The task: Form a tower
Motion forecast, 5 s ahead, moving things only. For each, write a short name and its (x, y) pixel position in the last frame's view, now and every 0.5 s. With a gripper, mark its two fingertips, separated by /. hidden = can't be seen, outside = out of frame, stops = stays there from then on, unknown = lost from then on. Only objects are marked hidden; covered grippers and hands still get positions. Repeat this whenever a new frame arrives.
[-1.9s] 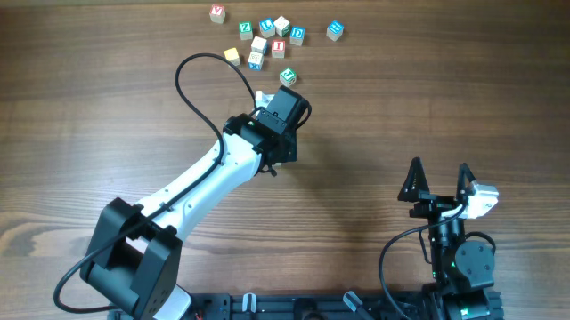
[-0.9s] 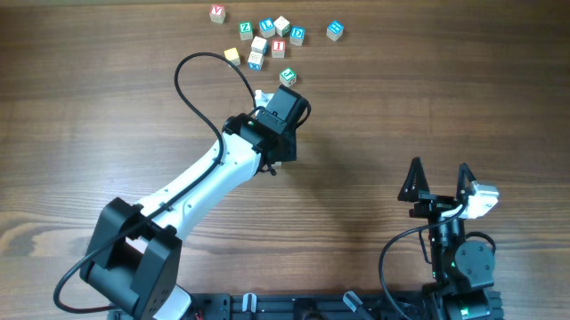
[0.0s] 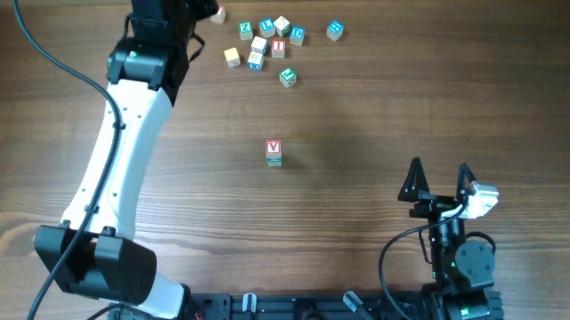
yellow letter block: (232, 57) (232, 57) hidden hidden hidden hidden hidden hidden (235, 163) (235, 163) hidden
robot's left gripper: outside (214, 1)/(214, 1) (220, 49)/(233, 47) (219, 61)/(232, 58) (216, 51)/(224, 49) (194, 82)/(204, 79) (218, 143)/(226, 140) (223, 147)/(236, 143) (221, 151)/(241, 145) (228, 163)/(244, 158) (229, 153)/(238, 150)

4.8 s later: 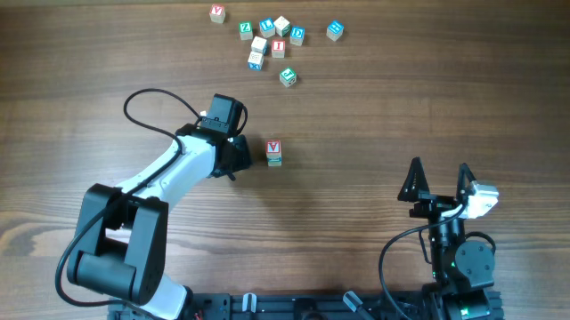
robot's left gripper: (229, 164)/(241, 161) (239, 96)/(247, 94) (261, 133)/(269, 132) (265, 140)/(273, 140) (267, 142)/(276, 142) (265, 141)/(278, 141) (265, 140)/(279, 140) (262, 140)/(283, 140) (268, 143)/(287, 142) (265, 141)/(279, 140) (257, 124)/(280, 119)

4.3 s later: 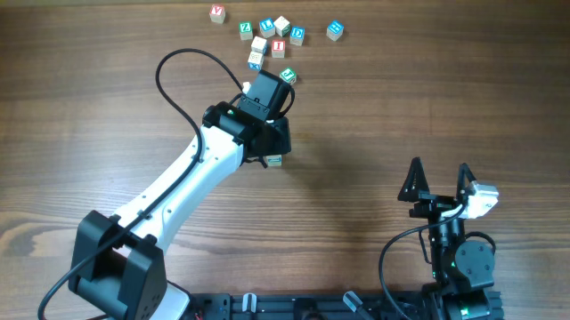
robot's left gripper: (266, 142)/(281, 140) (260, 141)/(282, 138) (227, 124)/(227, 124) (248, 144)/(248, 144) (259, 143)/(260, 143) (262, 142)/(262, 142) (260, 147)/(260, 147) (263, 144)/(263, 144) (262, 148)/(262, 148) (263, 152)/(263, 152) (260, 152)/(260, 152)

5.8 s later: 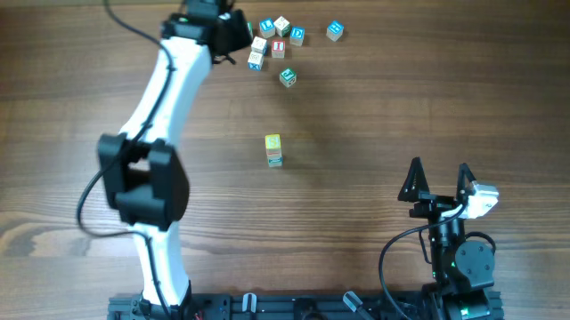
green J letter block: (288, 77) (288, 77) hidden hidden (219, 119) (223, 148) (223, 148) (223, 148) hidden (223, 148) hidden
robot's left gripper: (231, 36)/(244, 32) (276, 62)/(299, 69) (282, 74)/(296, 79) (255, 58)/(266, 58) (211, 107)/(224, 104) (219, 140)/(238, 132) (213, 131)/(233, 122) (211, 151)/(232, 139) (213, 153)/(230, 143) (210, 154)/(227, 142) (213, 150)/(224, 143)

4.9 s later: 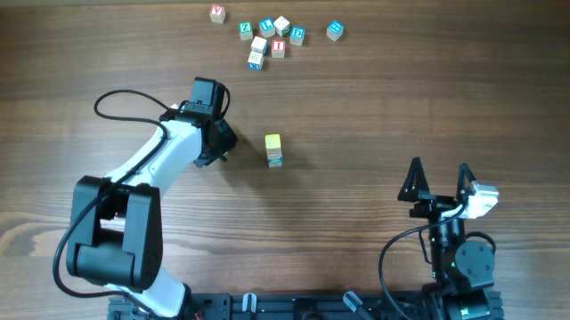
robot's left gripper: (213, 152)/(224, 144) (210, 112)/(219, 107) (254, 128)/(265, 125) (268, 135)/(279, 133) (262, 136)/(275, 134) (264, 137)/(278, 135) (264, 136)/(277, 134) (266, 133)/(281, 132) (263, 134)/(286, 132) (268, 135)/(283, 134) (265, 140)/(278, 139)

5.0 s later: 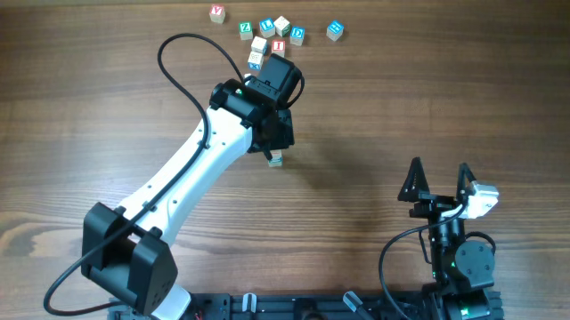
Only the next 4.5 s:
robot's left gripper: (265, 140)/(279, 139) (266, 139)/(279, 137) (259, 138)/(286, 135) (210, 124)/(252, 109) (207, 125)/(250, 110) (43, 164)/(89, 122) (66, 221)/(86, 194) (95, 167)/(113, 156) (129, 179)/(146, 158) (133, 183)/(151, 161)

